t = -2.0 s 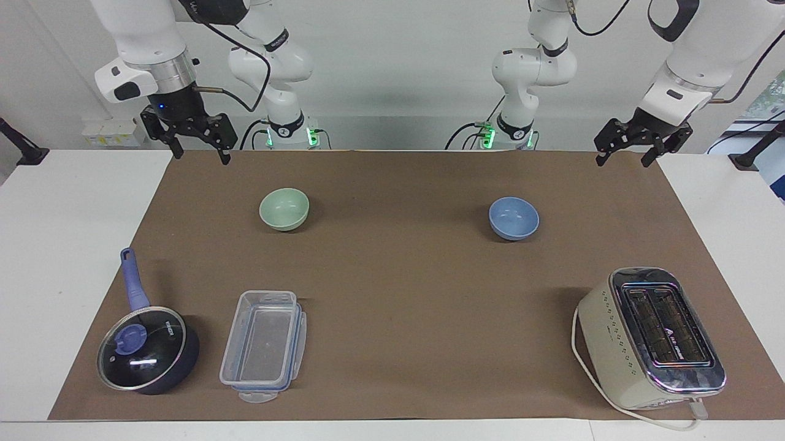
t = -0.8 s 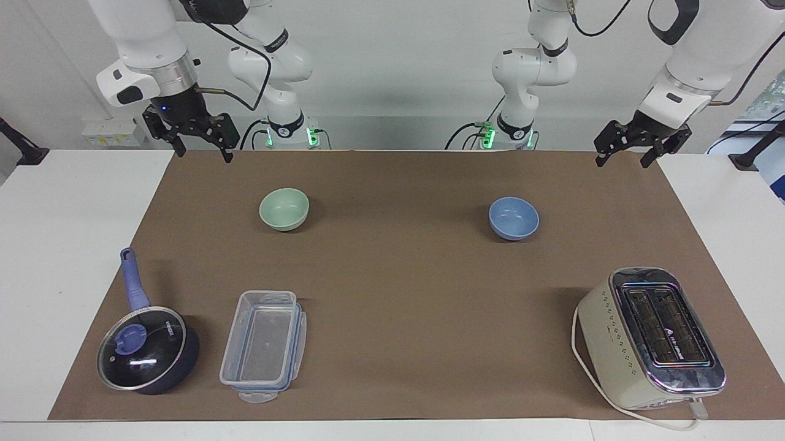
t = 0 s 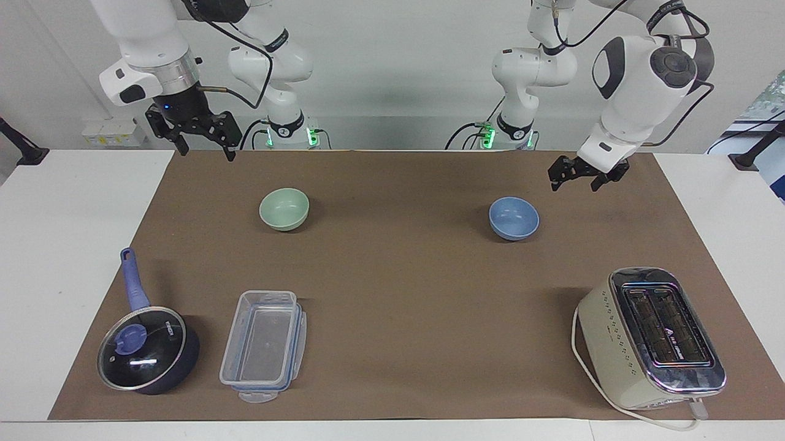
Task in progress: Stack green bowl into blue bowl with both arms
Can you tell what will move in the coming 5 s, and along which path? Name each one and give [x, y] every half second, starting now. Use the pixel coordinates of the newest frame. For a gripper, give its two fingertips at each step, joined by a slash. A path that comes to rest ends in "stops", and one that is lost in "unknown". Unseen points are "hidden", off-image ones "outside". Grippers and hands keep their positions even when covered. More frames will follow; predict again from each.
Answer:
blue bowl: [514, 218] [514, 218] [514, 218] [514, 218] [514, 218] [509, 226] [519, 217] [522, 205] [500, 199] [458, 197] [427, 198]
robot's left gripper: [563, 187]/[600, 187] [541, 200]/[576, 199] [527, 215]/[560, 215] [519, 222]/[551, 222] [520, 228]/[541, 227] [529, 228]/[530, 228] [541, 220]/[542, 220] [553, 205]/[555, 205] [529, 202]/[530, 202] [475, 201]/[477, 201] [439, 200]/[441, 200]

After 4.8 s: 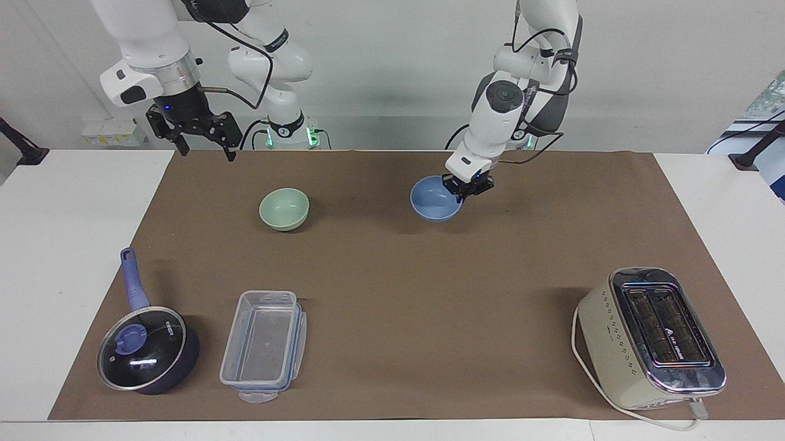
blue bowl: [435, 198] [416, 198] [409, 203] stops
robot's left gripper: [450, 201]/[452, 201] [429, 204]/[431, 204] [421, 205]/[438, 205] [455, 209]/[487, 207] [519, 201]/[554, 201] [587, 197]/[626, 196] [624, 186]/[662, 184] [623, 171]/[664, 170] [616, 172]/[658, 170] [626, 172]/[668, 169] [625, 172]/[667, 169]
robot's right gripper: [187, 152]/[230, 157] [187, 152]/[231, 157] [187, 152]/[231, 158] [187, 152]/[231, 158] [188, 151]/[231, 157] [188, 151]/[232, 156] [189, 151]/[232, 156] [192, 150]/[234, 155] [192, 150]/[235, 155] [200, 159]/[241, 164] [213, 181]/[250, 184]

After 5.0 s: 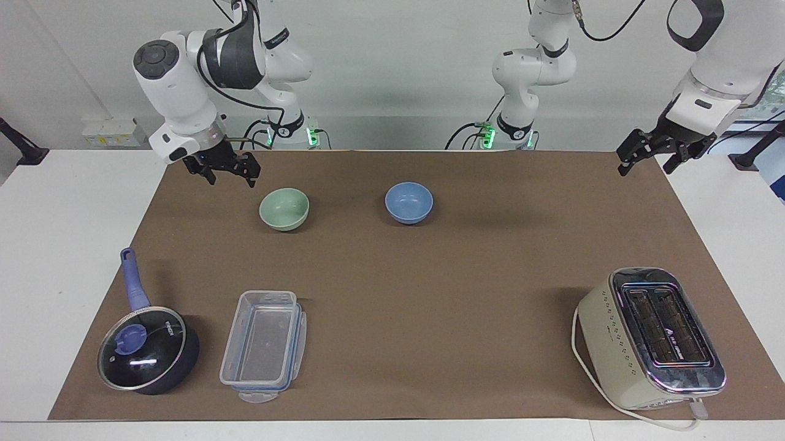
green bowl: [283, 209] [283, 209] [283, 209] [283, 209] [283, 209] [285, 209] [288, 210] [292, 207] [330, 194] [388, 181] [401, 184]
robot's right gripper: [214, 181]/[251, 184] [233, 196]/[266, 196] [240, 209]/[272, 206] [249, 213]/[279, 209] [253, 215]/[281, 211] [262, 216]/[273, 214] [268, 216]/[270, 216] [274, 212]/[276, 212] [337, 194]/[338, 193] [381, 186]/[382, 186] [381, 193]/[383, 193]

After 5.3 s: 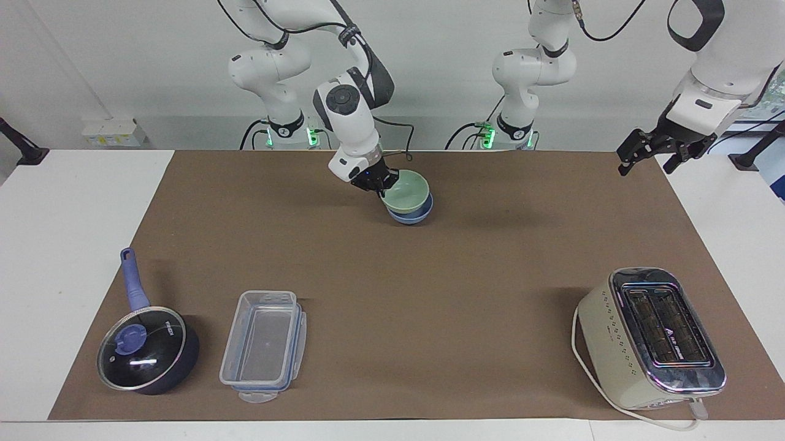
robot's right gripper: [381, 195]/[382, 195] [386, 198]/[387, 197] [384, 199]/[389, 199] [383, 200]/[393, 198] [388, 198]/[394, 198] [384, 201]/[387, 201] [384, 201]/[387, 201] [383, 201]/[387, 201] [383, 201]/[387, 200] [381, 200]/[386, 200] [322, 203]/[341, 201]

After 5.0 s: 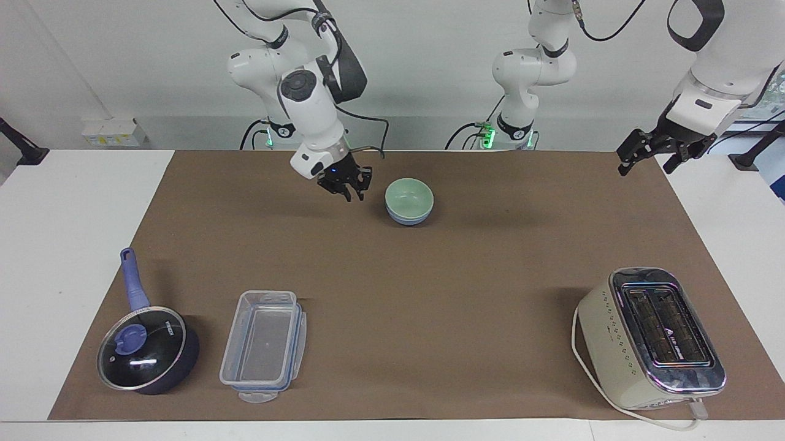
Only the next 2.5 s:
robot's right gripper: [317, 204]/[337, 202] [214, 199]/[252, 202] [171, 157]/[216, 164] [173, 156]/[218, 163] [177, 152]/[222, 157] [181, 151]/[226, 156]

